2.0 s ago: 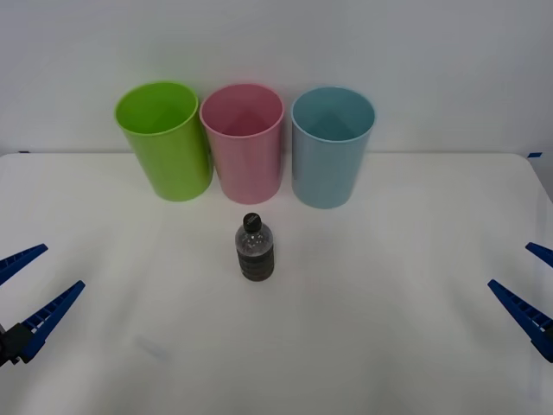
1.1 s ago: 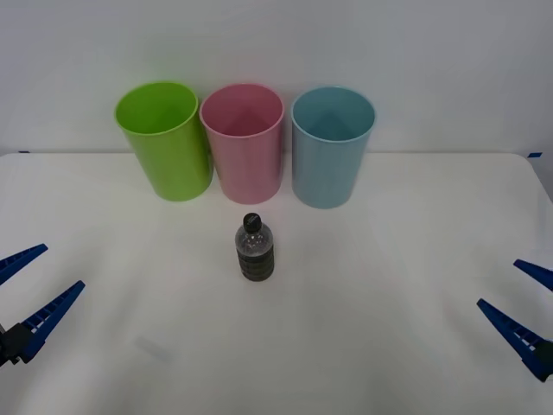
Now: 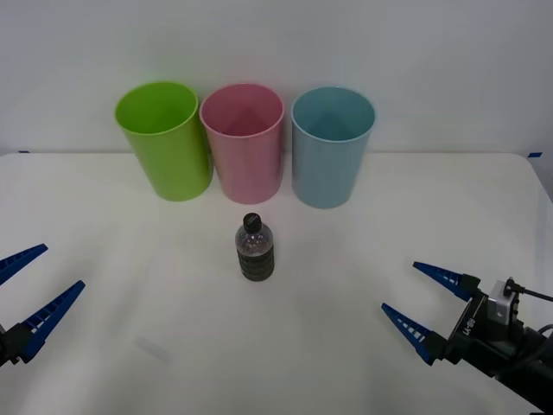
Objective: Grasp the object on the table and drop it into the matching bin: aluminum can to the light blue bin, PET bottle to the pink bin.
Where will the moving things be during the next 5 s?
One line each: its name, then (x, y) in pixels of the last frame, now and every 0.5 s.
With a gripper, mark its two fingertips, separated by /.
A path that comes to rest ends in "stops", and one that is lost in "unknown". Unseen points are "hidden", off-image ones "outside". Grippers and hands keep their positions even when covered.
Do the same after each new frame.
PET bottle with black cap: (255, 249) (255, 249) (255, 249) (255, 249) (255, 249) (255, 249) (255, 249) (255, 248) (264, 241) (286, 217) (301, 171)
robot's right gripper: (387, 304)/(416, 266) (343, 296)/(373, 257) (306, 288)/(337, 249) (276, 280)/(309, 242) (250, 269)/(283, 234) (231, 264)/(264, 229) (227, 263)/(261, 228) (238, 251)/(250, 239) (247, 239)/(255, 231) (266, 216)/(277, 208) (283, 166)/(294, 159)

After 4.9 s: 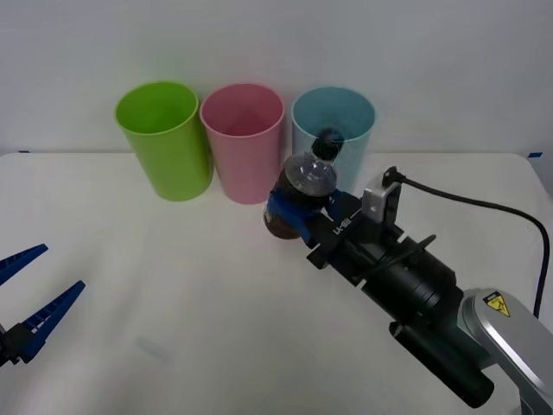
PET bottle with black cap: (301, 188) (300, 126) (284, 79) (255, 55) (239, 48) (238, 48) (238, 127) (243, 143) (248, 148) stops
robot's right gripper: (279, 180)/(290, 173) (284, 119)/(296, 113) (262, 71)/(273, 66) (234, 48)/(245, 45) (222, 44)/(234, 42) (215, 45)/(242, 40) (206, 48)/(256, 38) (236, 70)/(286, 53) (287, 129)/(335, 102) (357, 200)/(397, 165) (411, 253)/(454, 211)

